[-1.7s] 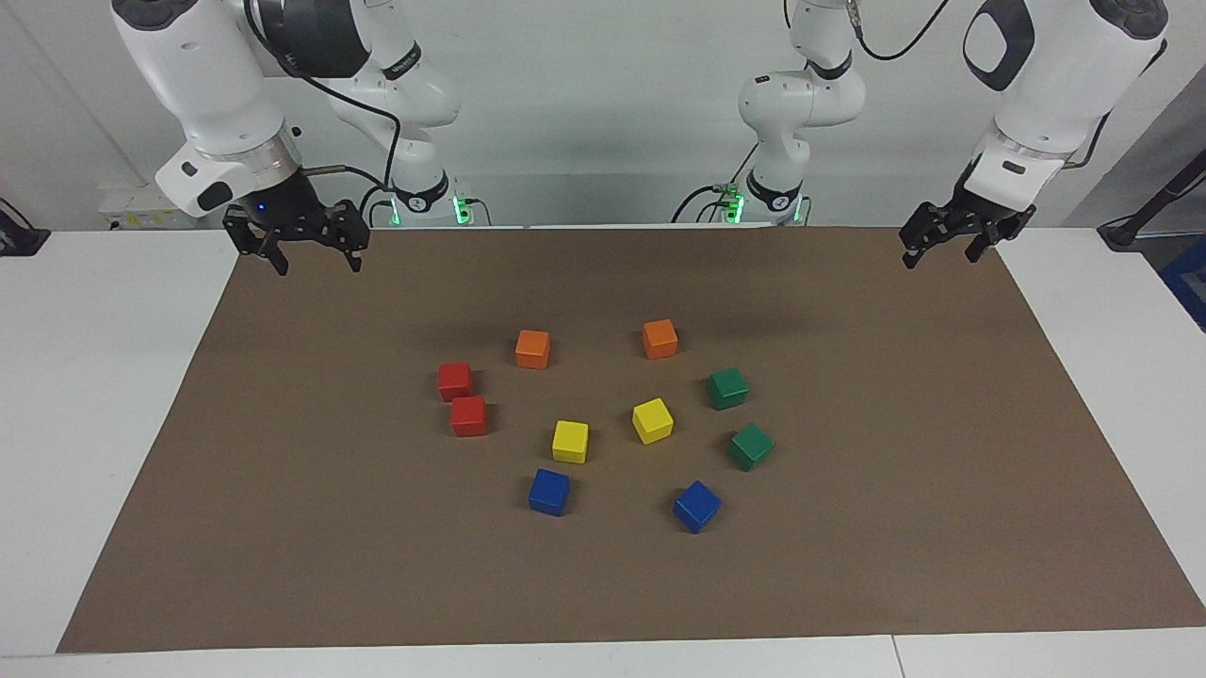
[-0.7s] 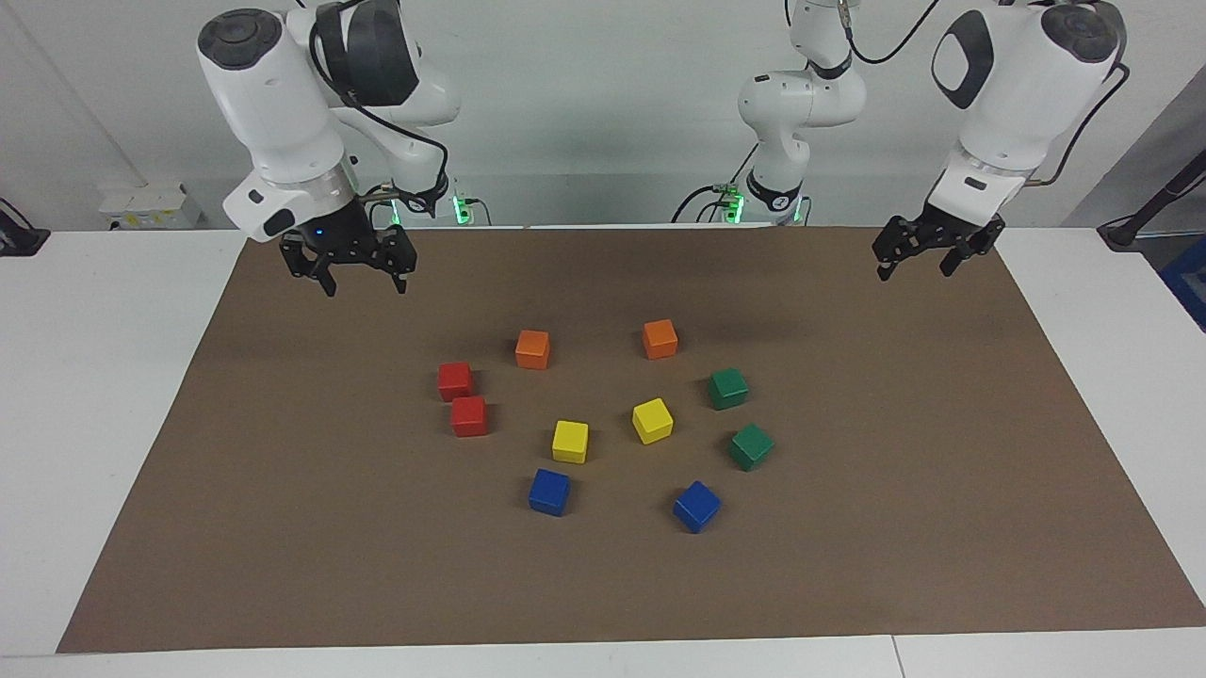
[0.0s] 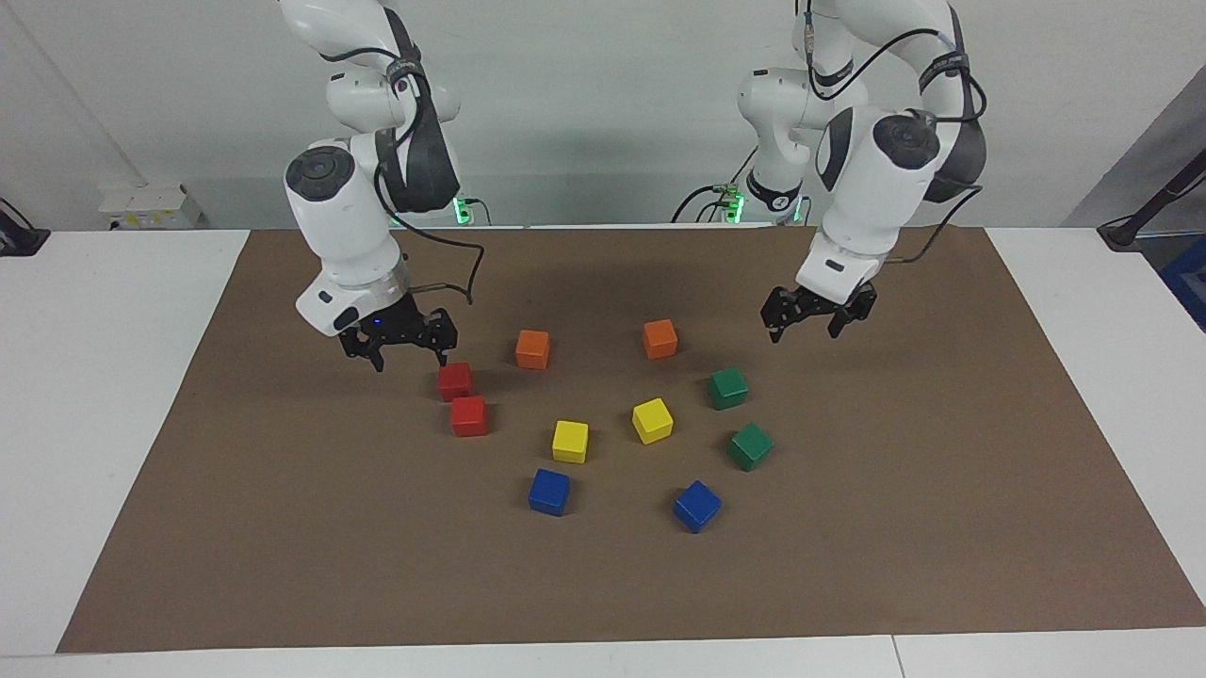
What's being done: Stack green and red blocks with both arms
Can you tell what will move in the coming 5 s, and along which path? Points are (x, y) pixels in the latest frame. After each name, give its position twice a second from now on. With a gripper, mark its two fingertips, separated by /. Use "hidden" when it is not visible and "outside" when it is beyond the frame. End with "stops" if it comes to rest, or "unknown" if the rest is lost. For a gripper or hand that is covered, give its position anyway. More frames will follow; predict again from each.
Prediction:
red block: (454, 380) (454, 380) (454, 380) (455, 381) (426, 385) (360, 394) (316, 408) stops
green block: (727, 388) (727, 388) (727, 388) (727, 388) (727, 388) (759, 389) (875, 383) (948, 372) (953, 378) (946, 385) (946, 386)
robot's left gripper: (750, 364)/(802, 358) (709, 393)/(757, 386) (703, 395)/(750, 387) (697, 390)/(742, 380) (702, 388)/(734, 380) (714, 390)/(739, 383) (854, 383)/(880, 378) (939, 365)/(966, 362) (927, 377)/(954, 376) (925, 381)/(951, 380) (920, 379)/(963, 377)
robot's right gripper: (405, 379)/(461, 375) (423, 387)/(476, 383) (428, 388)/(480, 383) (431, 389)/(481, 385) (432, 389)/(462, 386) (342, 399)/(376, 395) (294, 415)/(327, 411) (298, 421)/(330, 417) (300, 422)/(331, 419) (302, 421)/(333, 418) (284, 420)/(337, 416)

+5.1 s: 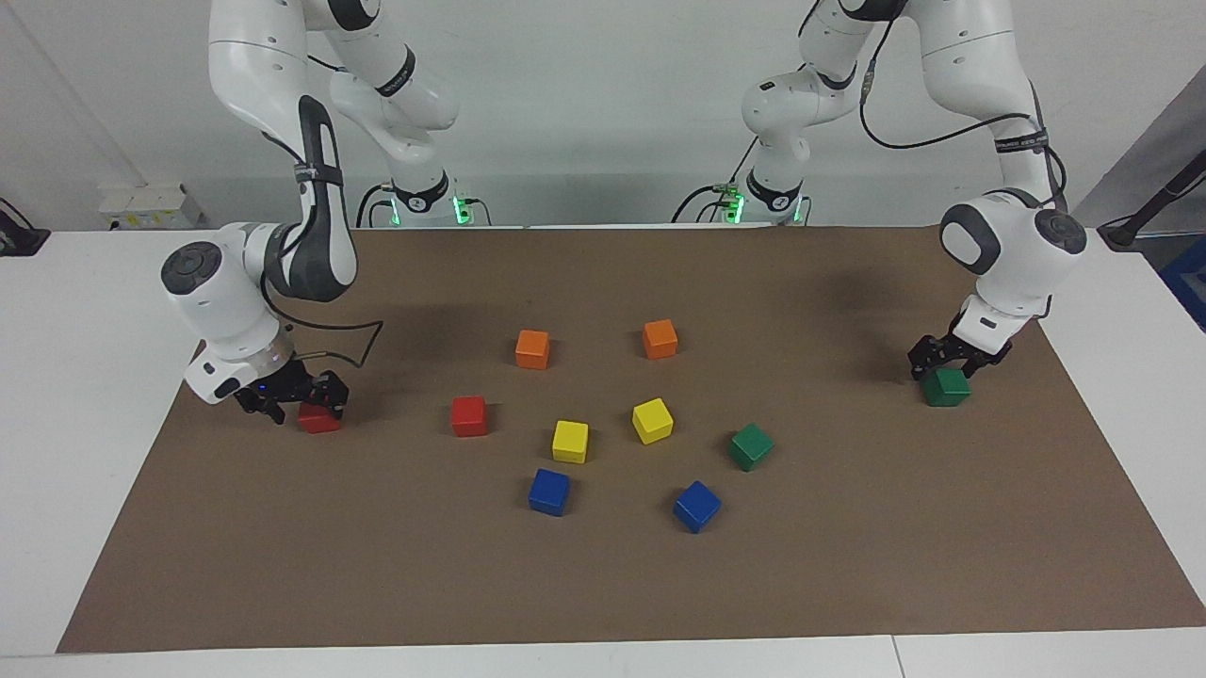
red block: (469, 416) (469, 416) (469, 416) (469, 416) (469, 416) (469, 416) (469, 416) (469, 416) (453, 421) (392, 416) (322, 401)
green block: (750, 446) (750, 446) (750, 446) (750, 446) (750, 446) (750, 446) (751, 446) (752, 445) (792, 437) (886, 402) (964, 372)
robot's left gripper: (919, 379)/(965, 377) (923, 384)/(974, 381) (797, 410)/(839, 389) (761, 442)/(790, 408) (761, 466)/(783, 428) (757, 470)/(780, 432) (745, 468)/(769, 431) (744, 462)/(759, 441) (761, 462)/(776, 440) (885, 401)/(913, 390) (949, 370)/(980, 370)
robot's right gripper: (283, 419)/(337, 415) (296, 394)/(357, 390) (399, 389)/(457, 391) (427, 396)/(481, 401) (432, 402)/(484, 407) (435, 405)/(485, 410) (436, 408)/(487, 411) (437, 407)/(487, 410) (442, 413)/(473, 413) (398, 411)/(432, 410) (299, 391)/(334, 386)

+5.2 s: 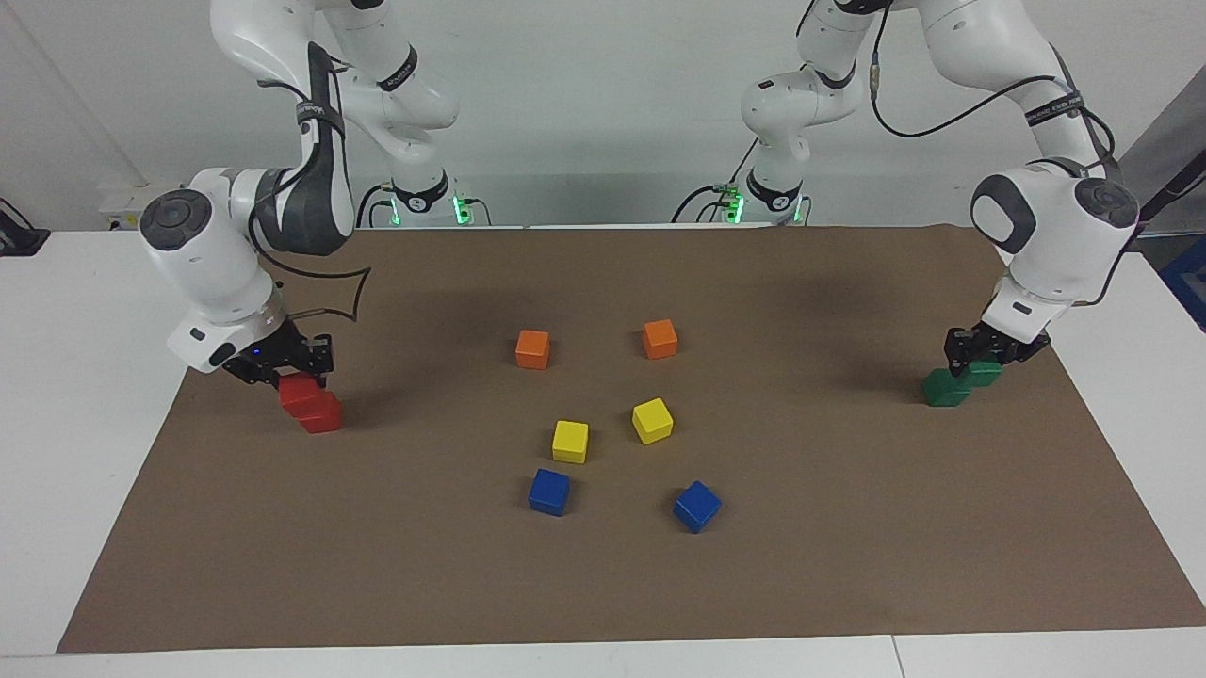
robot's left gripper: (958, 374)/(989, 373) (950, 377)/(979, 375) (944, 380)/(972, 378) (945, 385)/(972, 382) (947, 385)/(974, 383) (946, 387)/(974, 385) (946, 387)/(974, 385) (947, 386)/(975, 385) (937, 385)/(986, 382) (967, 374)/(1021, 372) (981, 326)/(1039, 325)
robot's right gripper: (286, 389)/(321, 383) (284, 393)/(319, 388) (284, 393)/(318, 390) (289, 390)/(322, 388) (290, 389)/(324, 387) (291, 388)/(324, 386) (292, 388)/(325, 386) (293, 389)/(326, 387) (286, 391)/(330, 388) (277, 390)/(333, 386) (290, 375)/(349, 370)

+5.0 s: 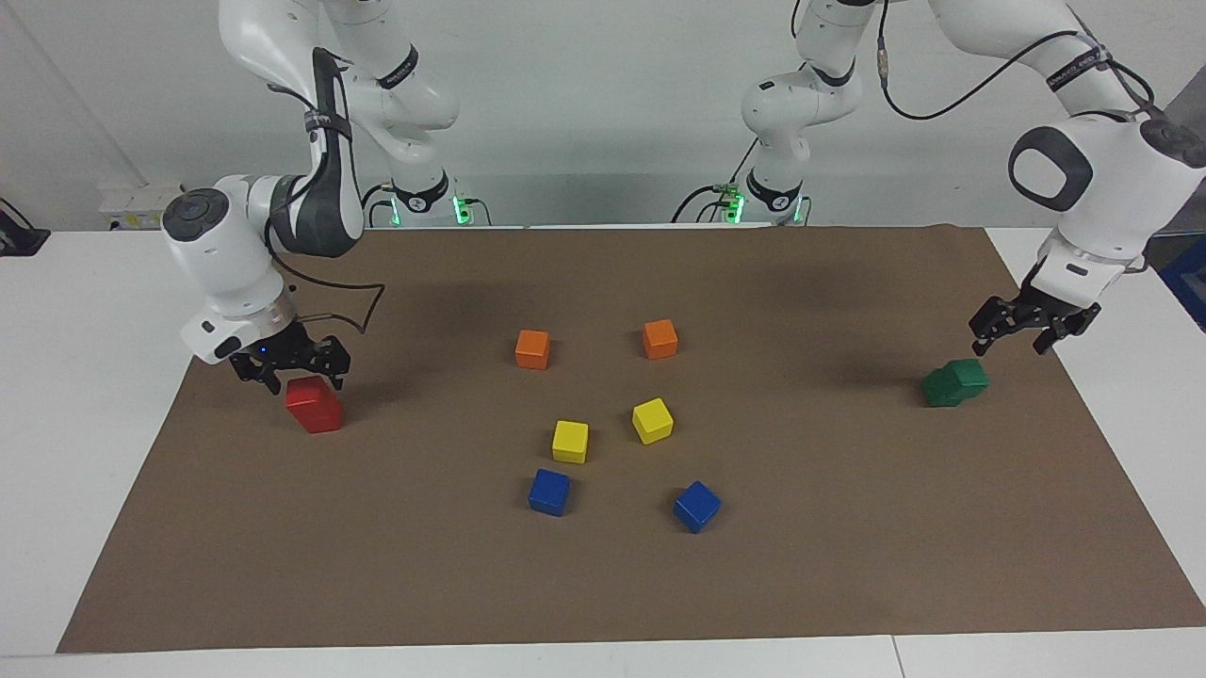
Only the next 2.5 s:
robot's left gripper: (981, 327)/(1039, 326) (958, 287)/(1015, 283) (925, 263)/(984, 258) (920, 251)/(980, 248) stops
robot's right gripper: (290, 376)/(349, 371) (304, 311)/(366, 306) (292, 284)/(357, 278) (276, 271)/(344, 265) stops

